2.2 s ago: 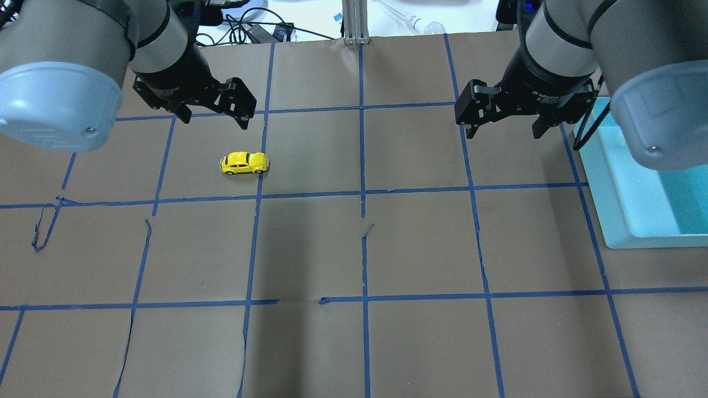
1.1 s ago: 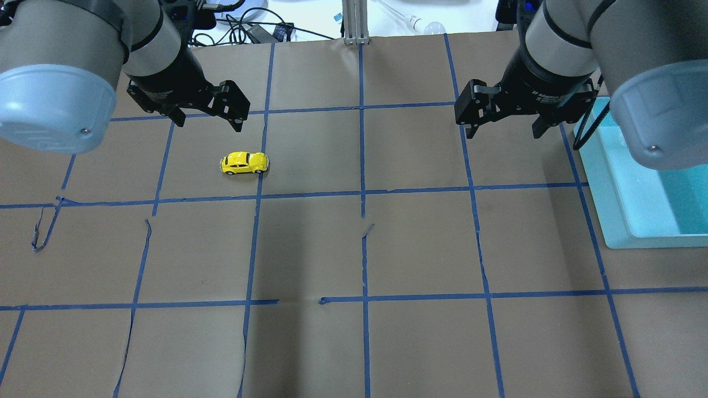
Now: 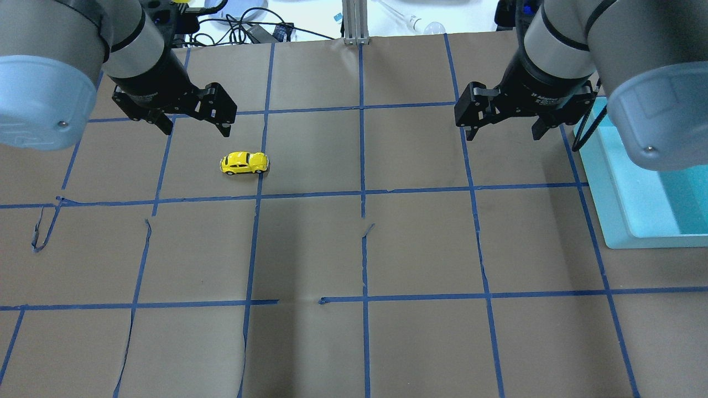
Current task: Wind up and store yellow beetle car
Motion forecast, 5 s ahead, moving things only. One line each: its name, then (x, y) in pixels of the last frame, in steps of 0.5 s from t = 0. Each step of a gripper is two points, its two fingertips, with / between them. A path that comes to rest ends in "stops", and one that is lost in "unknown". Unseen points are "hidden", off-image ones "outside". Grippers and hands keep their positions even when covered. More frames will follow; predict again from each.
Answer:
robot's left gripper: (173, 131)/(226, 131) (186, 133)/(239, 135) (198, 130)/(248, 136) (206, 125)/(253, 137) (226, 117)/(259, 140) (237, 116)/(245, 150) (242, 128)/(236, 161) (245, 140)/(243, 171) (245, 144)/(246, 173) (246, 146)/(245, 173) (244, 150)/(243, 171)

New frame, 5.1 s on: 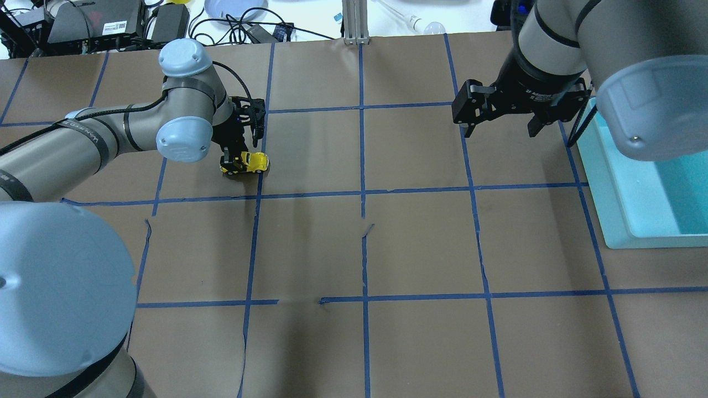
yellow toy beetle car: (244, 164) (233, 163) (211, 163) (208, 162) (296, 155) (384, 149) (465, 143) (524, 137) (545, 134) stops
robot's left gripper: (244, 151)/(243, 171) (233, 154)/(232, 168) (207, 154)/(204, 169) (182, 157)/(179, 171) (171, 146)/(167, 171) (175, 129)/(173, 161) (200, 104)/(213, 136) (192, 87)/(227, 109) (182, 96)/(230, 105) (175, 107)/(228, 108) (170, 112)/(224, 112)
robot's right gripper: (468, 132)/(528, 131) (469, 132)/(528, 131) (468, 132)/(528, 132) (468, 132)/(528, 132) (468, 132)/(528, 132) (468, 132)/(528, 132) (469, 133)/(529, 132) (469, 132)/(529, 132) (473, 132)/(531, 124) (501, 118)/(545, 93) (533, 114)/(560, 84)

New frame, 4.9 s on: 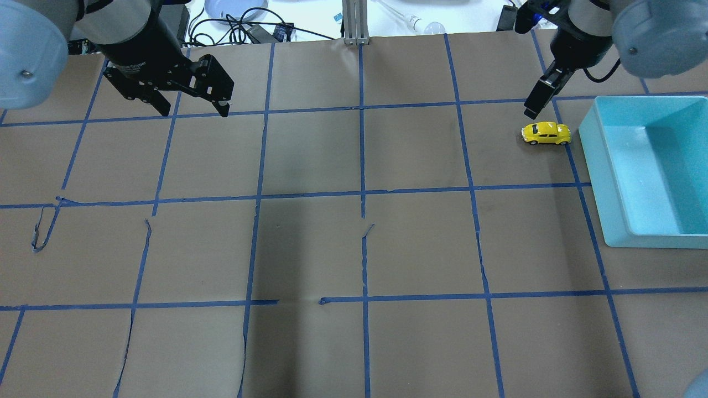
yellow toy beetle car: (545, 134) (545, 134) (545, 134) (545, 134) (547, 129) (552, 118) (556, 107) (594, 107) (659, 139) (674, 173) (665, 186)
robot's right gripper: (530, 114)/(558, 83) (527, 121)/(547, 92) (537, 133)/(539, 100) (550, 139)/(548, 107) (547, 143)/(545, 113) (542, 133)/(542, 118) (536, 112)/(534, 95) (588, 110)/(586, 91) (663, 145)/(658, 127) (677, 189)/(672, 170) (657, 193)/(653, 176)

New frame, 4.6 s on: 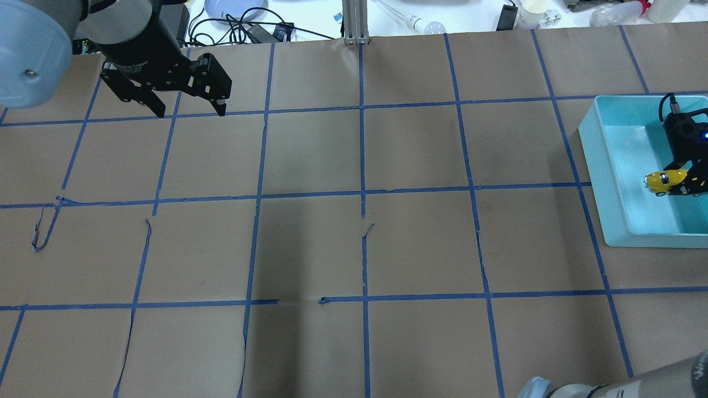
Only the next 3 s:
yellow toy beetle car: (675, 182) (660, 187) (647, 191) stops
robot's right gripper: (671, 191)/(666, 173) (653, 195)/(650, 176) (660, 175)/(656, 139) (670, 129)/(664, 91) (605, 112)/(623, 76) (502, 124)/(549, 98) (472, 106)/(532, 97)

